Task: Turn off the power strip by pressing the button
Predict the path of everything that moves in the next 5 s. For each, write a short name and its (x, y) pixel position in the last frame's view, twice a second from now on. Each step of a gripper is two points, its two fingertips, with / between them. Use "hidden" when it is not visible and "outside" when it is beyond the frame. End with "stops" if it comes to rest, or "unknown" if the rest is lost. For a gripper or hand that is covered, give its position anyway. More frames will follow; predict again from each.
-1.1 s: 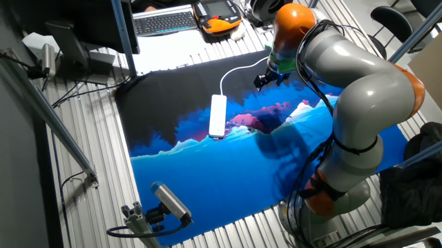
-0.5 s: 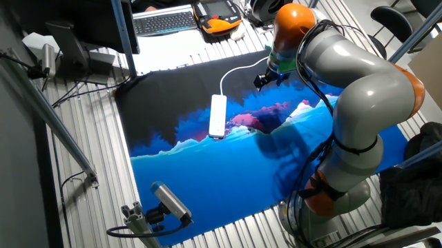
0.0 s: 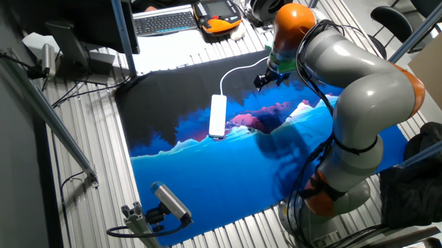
gripper: (259, 89)/(276, 84) (260, 89)/(275, 86) (263, 89)/(271, 88) (267, 88)/(267, 88) (267, 88)/(267, 88) (267, 89)/(267, 89) (266, 88)/(266, 88) (254, 89)/(256, 90) (243, 95)/(243, 95) (232, 103)/(232, 103) (221, 107)/(221, 107)

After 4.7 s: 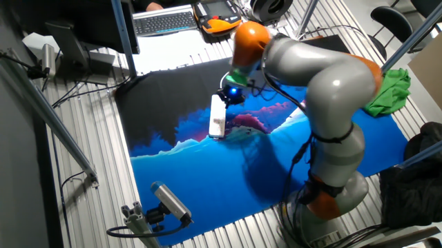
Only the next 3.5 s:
gripper: (228, 105)/(228, 105) (218, 108)/(218, 108) (215, 110)/(216, 110) (208, 112)/(214, 114) (207, 115)/(213, 116) stops

